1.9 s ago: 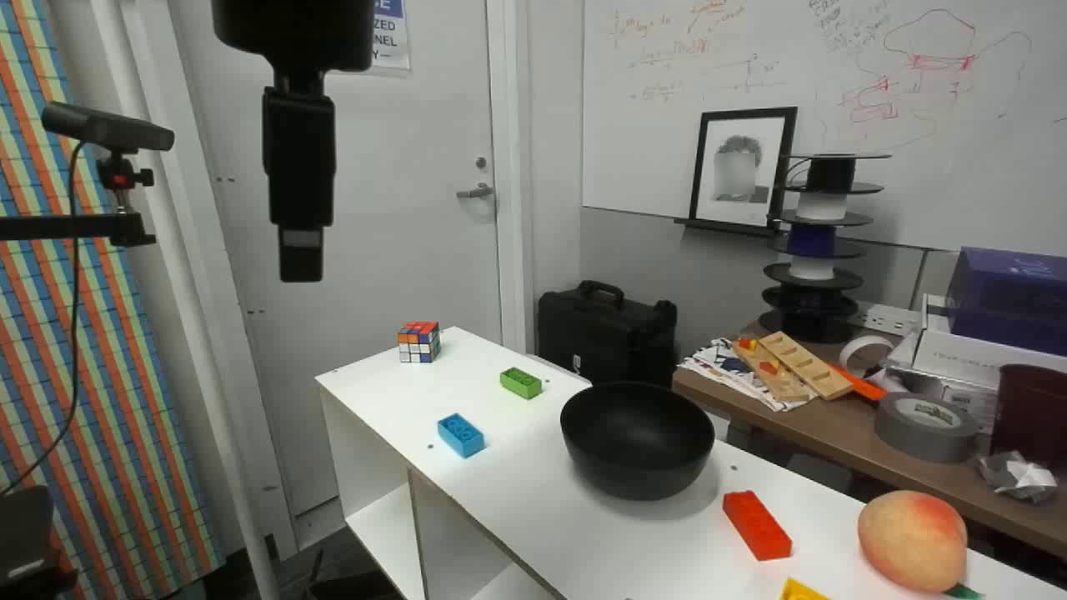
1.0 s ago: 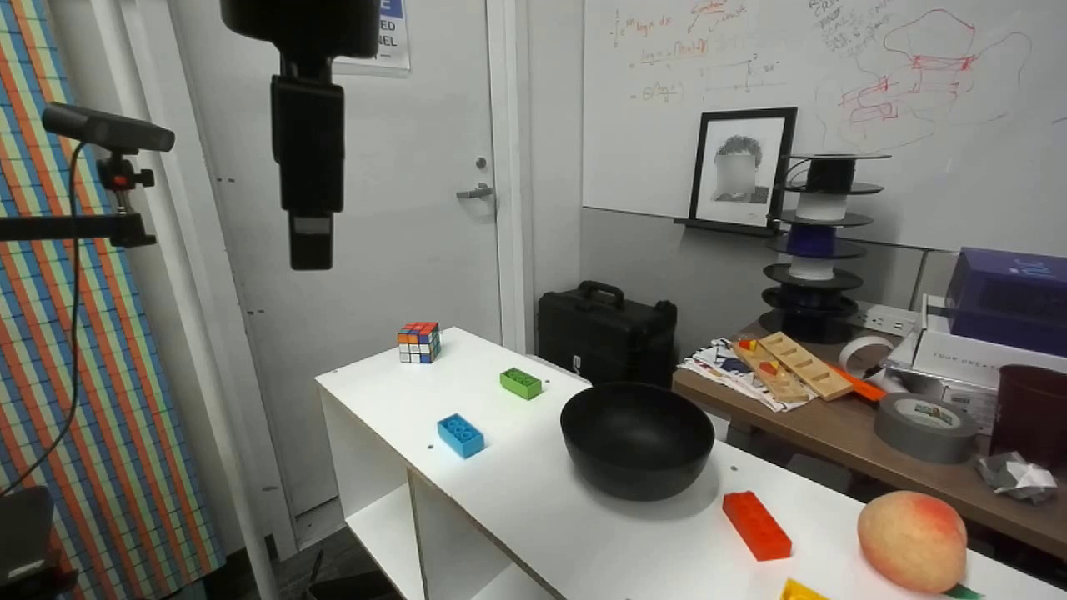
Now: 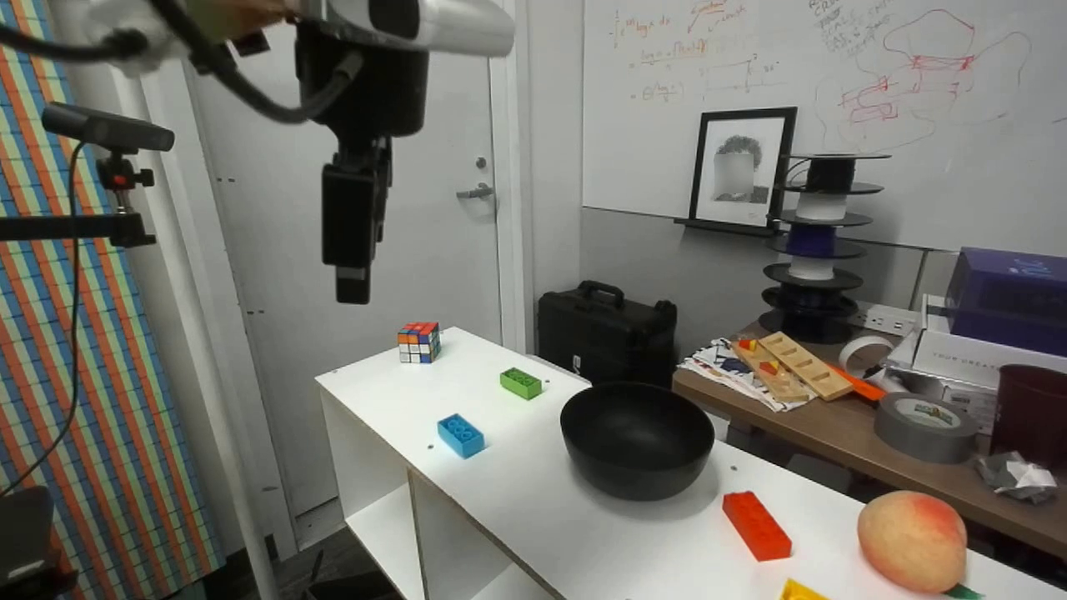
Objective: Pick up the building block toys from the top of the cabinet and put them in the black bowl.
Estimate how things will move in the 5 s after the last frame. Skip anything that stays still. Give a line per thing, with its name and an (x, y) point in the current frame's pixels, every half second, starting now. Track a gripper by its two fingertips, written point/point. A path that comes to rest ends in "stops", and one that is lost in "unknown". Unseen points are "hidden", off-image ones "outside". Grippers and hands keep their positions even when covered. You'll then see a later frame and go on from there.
blue building block: (460, 435) (460, 435) (460, 435) (460, 435) (460, 435) (462, 435) (469, 435) (503, 414) (589, 352) (648, 369) (646, 438)
gripper: (350, 298)/(364, 242) (394, 356)/(427, 310) (422, 388)/(462, 351) (426, 415)/(471, 387) (435, 441)/(484, 420) (444, 438)/(479, 424) (450, 442)/(470, 435) (471, 421)/(491, 412) (562, 366)/(584, 353) (623, 380)/(643, 362) (627, 424)/(646, 403)

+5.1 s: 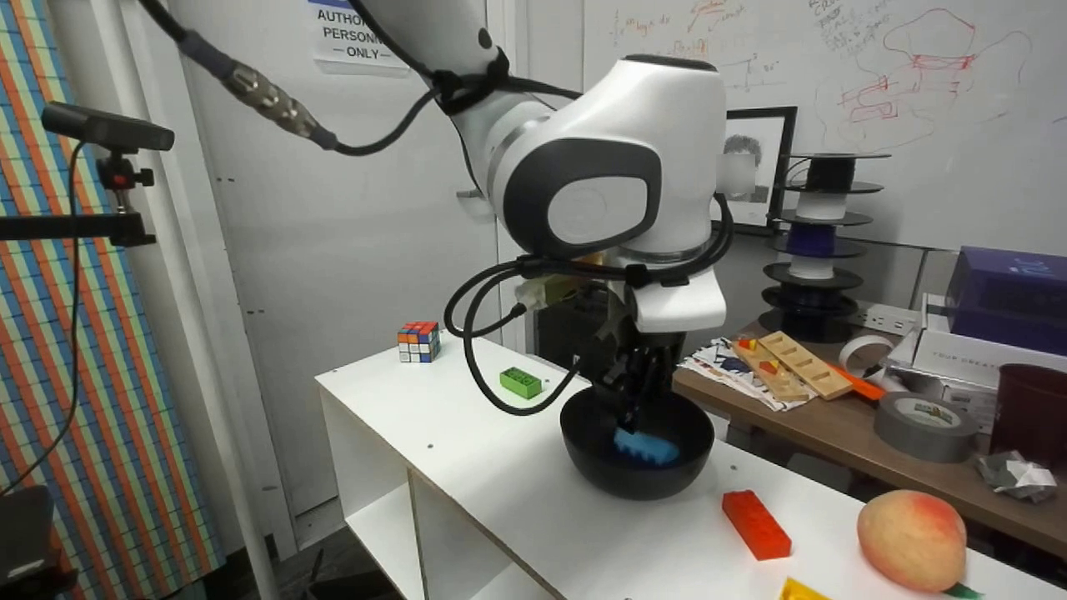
blue building block: (645, 447) (619, 448) stops
green building block: (520, 383) (520, 383) (520, 383) (520, 383) (520, 383) (518, 381) (515, 378) (535, 374) (572, 369) (608, 365) (625, 372)
gripper: (627, 430)/(649, 405) (587, 369)/(617, 328) (482, 336)/(509, 303) (521, 400)/(551, 364) (531, 389)/(559, 355) (510, 399)/(538, 367) (504, 392)/(517, 378) (498, 390)/(509, 379) (532, 352)/(545, 340) (587, 366)/(603, 352) (602, 389)/(622, 368)

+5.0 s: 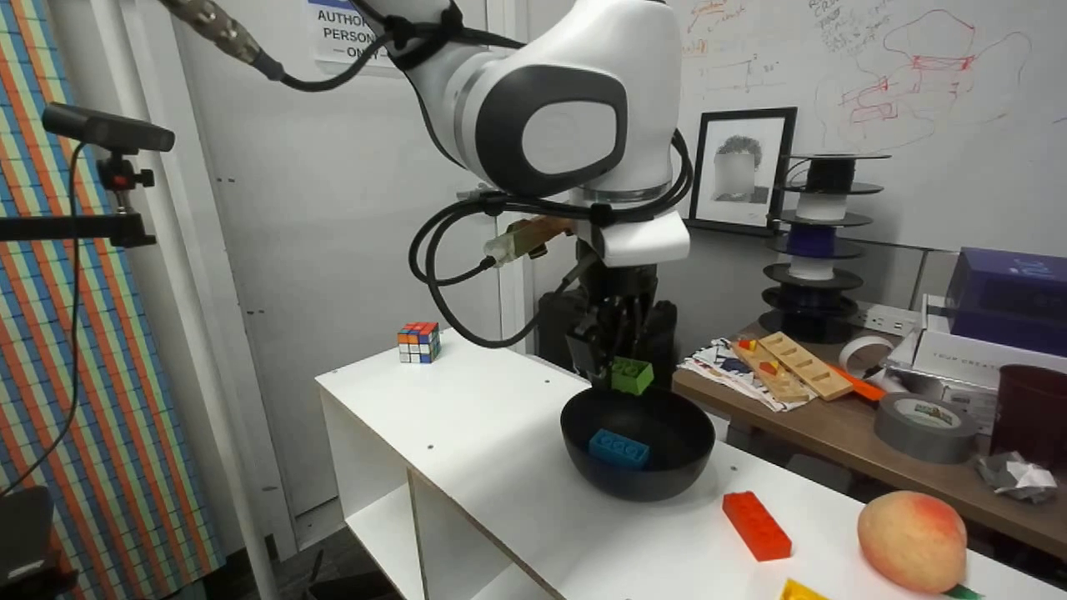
green building block: (625, 372) (644, 462) stops
gripper: (602, 389)/(622, 368) (616, 385)/(654, 340) (665, 396)/(717, 345) (687, 429)/(755, 378) (664, 485)/(740, 441) (697, 494)/(772, 453) (705, 519)/(772, 478) (716, 539)/(783, 499) (726, 555)/(794, 516) (730, 543)/(795, 506) (714, 514)/(744, 498)

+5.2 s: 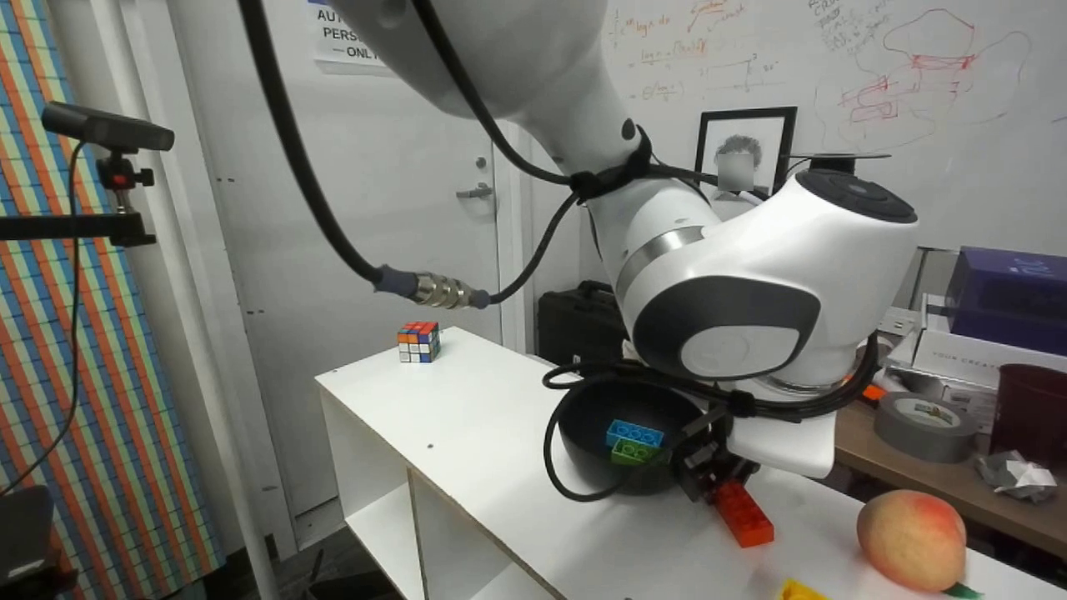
green building block: (638, 457) (630, 454) (621, 452) (617, 451) stops
red building block: (740, 512) (709, 511) (678, 510) (670, 489) (666, 464) (662, 442) stops
gripper: (704, 502)/(730, 488) (668, 504)/(695, 492) (642, 509)/(673, 496) (616, 408)/(642, 391) (606, 383)/(625, 366) (605, 378)/(637, 344) (619, 399)/(654, 349) (672, 514)/(711, 437) (712, 586)/(747, 493) outside/(826, 594) outside

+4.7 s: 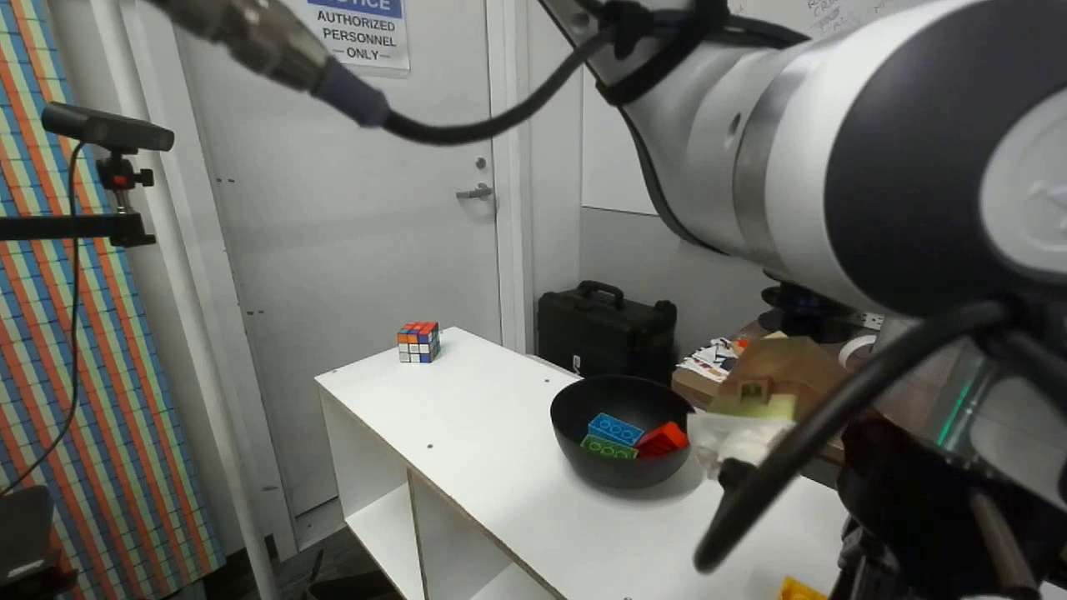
yellow building block: (807, 597) (807, 597) (807, 597) (807, 597) (807, 597) (803, 586) (775, 520) (678, 369) (631, 315) (629, 346) (627, 377)
gripper: outside outside/(866, 586) outside/(839, 558) outside/(847, 562) outside/(839, 575) outside (787, 557)/(791, 523) (684, 352)/(689, 328) (603, 330)/(610, 310) (630, 433)/(636, 411) (627, 417)/(634, 389)

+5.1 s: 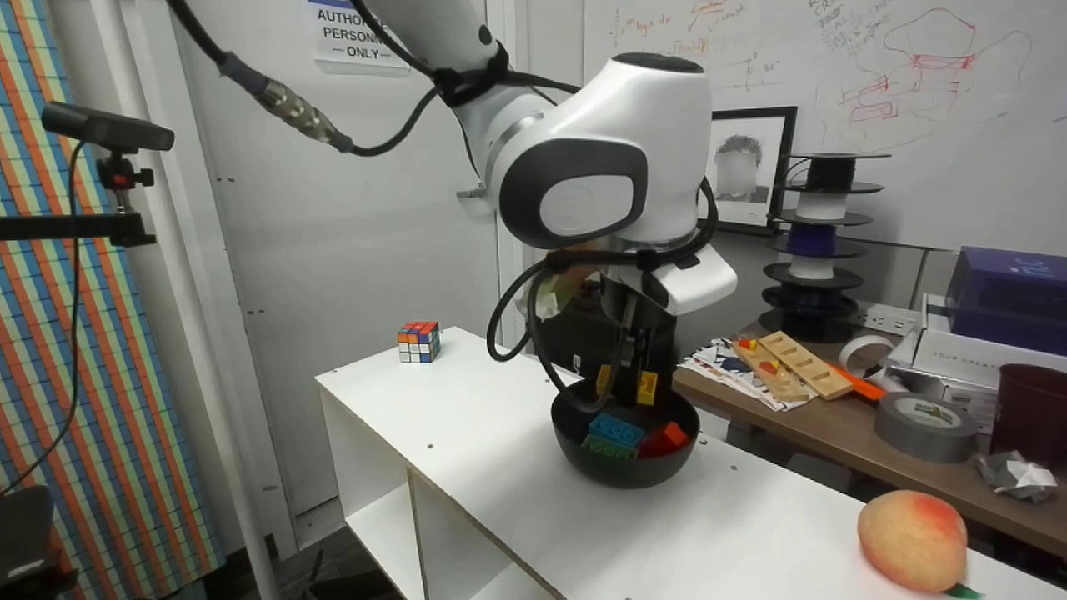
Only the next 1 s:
yellow building block: (627, 385) (614, 432) (614, 432)
gripper: (626, 406)/(634, 370) (609, 349)/(621, 298) (532, 331)/(544, 281)

